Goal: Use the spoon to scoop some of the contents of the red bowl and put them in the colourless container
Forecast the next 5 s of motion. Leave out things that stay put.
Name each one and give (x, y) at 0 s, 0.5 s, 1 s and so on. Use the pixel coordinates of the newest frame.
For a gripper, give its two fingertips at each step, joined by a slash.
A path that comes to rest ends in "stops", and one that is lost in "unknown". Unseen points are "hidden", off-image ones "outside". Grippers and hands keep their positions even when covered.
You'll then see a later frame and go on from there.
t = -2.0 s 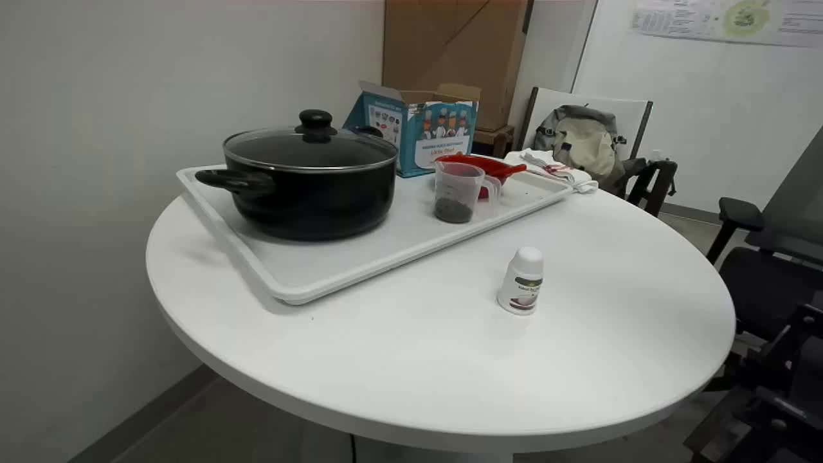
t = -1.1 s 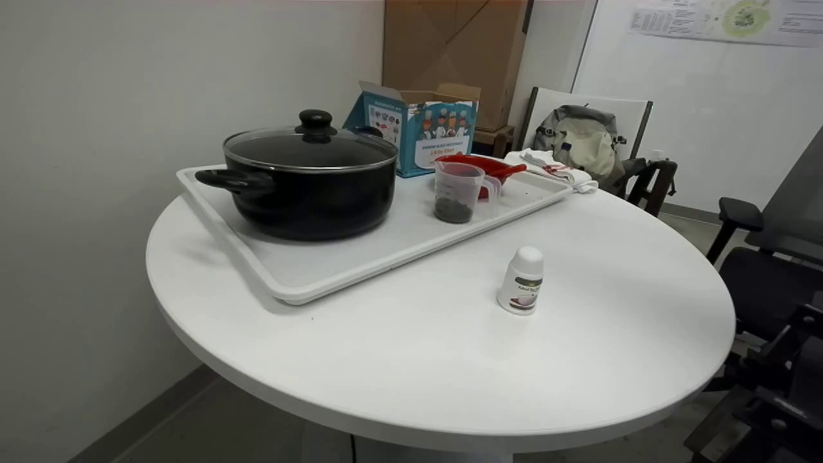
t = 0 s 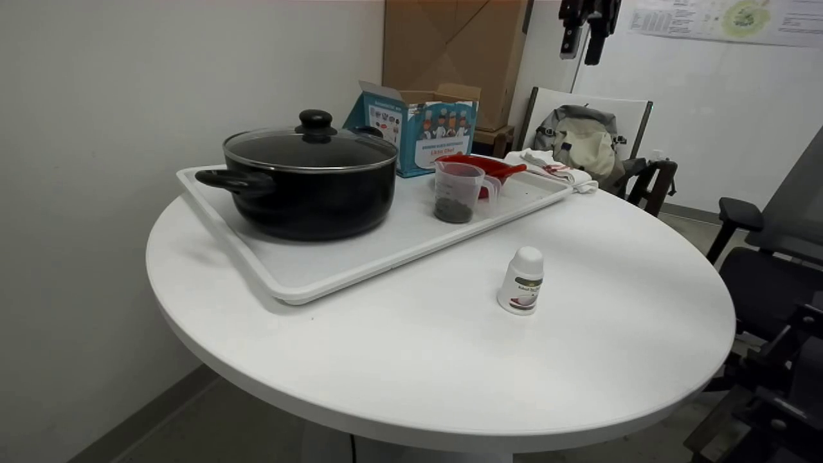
metal spoon with red handle: (490, 176) (490, 176) (490, 176) (490, 176) (490, 176) (490, 176) (490, 176) (490, 176) (492, 173) (503, 169) (514, 155)
gripper: (591, 65)/(568, 61) (563, 96)/(540, 96) (536, 127)/(511, 129) (525, 146)/(499, 149) (521, 160)/(495, 163) (529, 170)/(503, 174) (527, 181)/(512, 184) (519, 178)/(514, 179) (518, 173)/(512, 174) (542, 173)/(536, 175) (555, 149)/(551, 152)

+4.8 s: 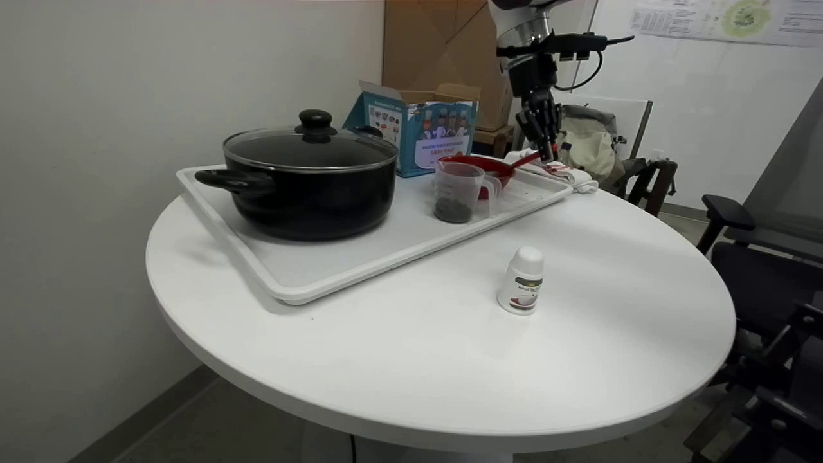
metal spoon with red handle: (514, 165) (514, 140) (516, 140) (516, 144) (510, 154) (498, 164) (494, 172) (488, 173) (483, 166) (485, 159) (487, 152)
gripper: (554, 162)/(549, 164) (554, 132)/(551, 135) (553, 124)/(553, 128) (554, 124)/(555, 128) (542, 136)/(543, 140) (530, 146)/(532, 150) (534, 167)/(533, 169) (532, 173)/(529, 174) (520, 162)/(518, 162) (521, 156)/(518, 155) (531, 156)/(528, 154)

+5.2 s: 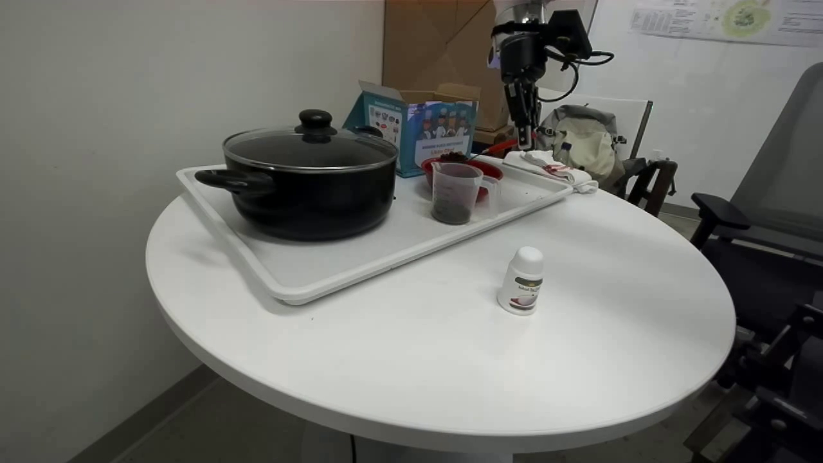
metal spoon with red handle: (487, 150) (478, 122) (471, 104) (479, 109) (493, 118) (505, 129) (509, 139) (501, 143) stops
scoop of dark beans: (453, 158) (442, 130) (430, 112) (434, 117) (447, 127) (458, 139) (462, 150) (457, 153) stops
gripper: (530, 153)/(527, 151) (521, 128)/(517, 125) (515, 110)/(512, 107) (527, 112)/(525, 109) (547, 119)/(544, 116) (560, 130)/(558, 128) (564, 140)/(562, 138) (555, 144)/(553, 142) (546, 143)/(544, 141) (549, 134)/(546, 132) (550, 135)/(548, 133)

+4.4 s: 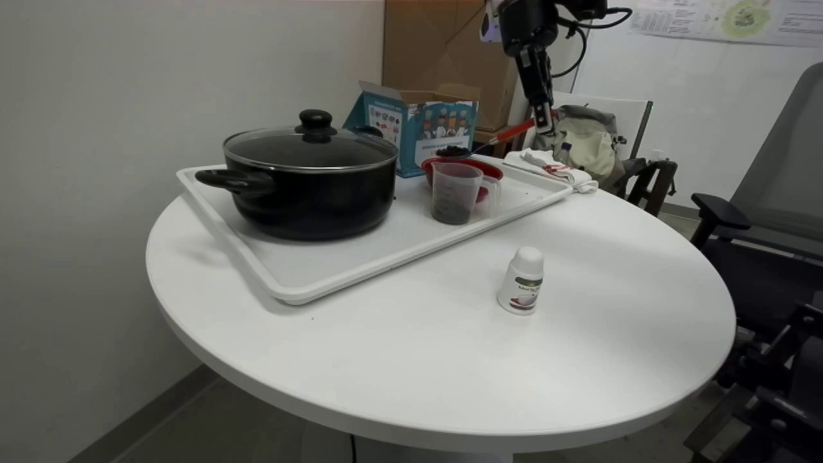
metal spoon with red handle: (496, 140) (496, 141) (496, 141) (496, 142) (497, 142) (501, 144) (505, 143) (516, 142) (521, 138) (517, 129) (511, 120)
scoop of dark beans: (454, 152) (454, 154) (453, 157) (453, 160) (453, 162) (455, 166) (458, 168) (464, 173) (463, 178) (458, 190) (453, 202)
gripper: (548, 136)/(546, 134) (550, 133)/(548, 132) (549, 137)/(547, 136) (548, 133)/(545, 132) (549, 132)/(547, 131) (553, 132)/(550, 130) (555, 131)/(554, 129) (569, 126)/(567, 124) (577, 117)/(576, 115) (580, 108)/(578, 105) (562, 103)/(560, 101)

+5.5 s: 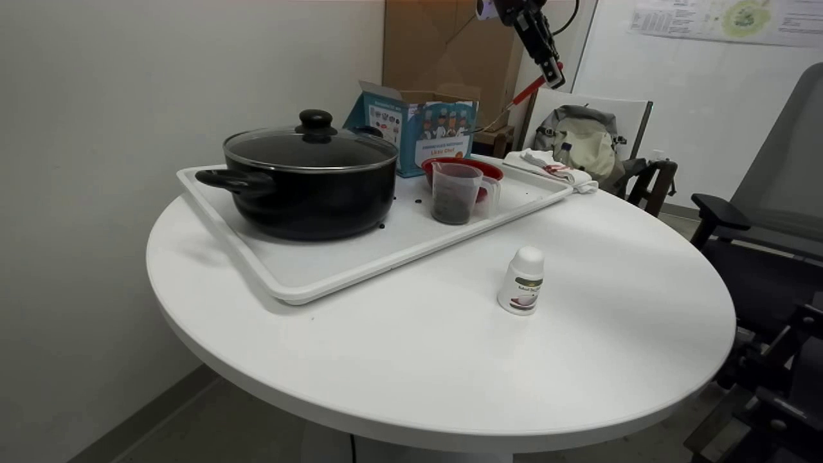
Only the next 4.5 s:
metal spoon with red handle: (512, 104) (514, 111) (507, 143) (497, 157) (482, 168) (480, 175) stops
gripper: (561, 88)/(558, 86) (559, 99)/(555, 98) (548, 132)/(544, 132) (536, 149)/(533, 150) (520, 161)/(517, 162) (511, 156)/(504, 158) (505, 91)/(490, 91) (515, 38)/(483, 35) (540, 16)/(506, 11) (591, 14)/(562, 1)

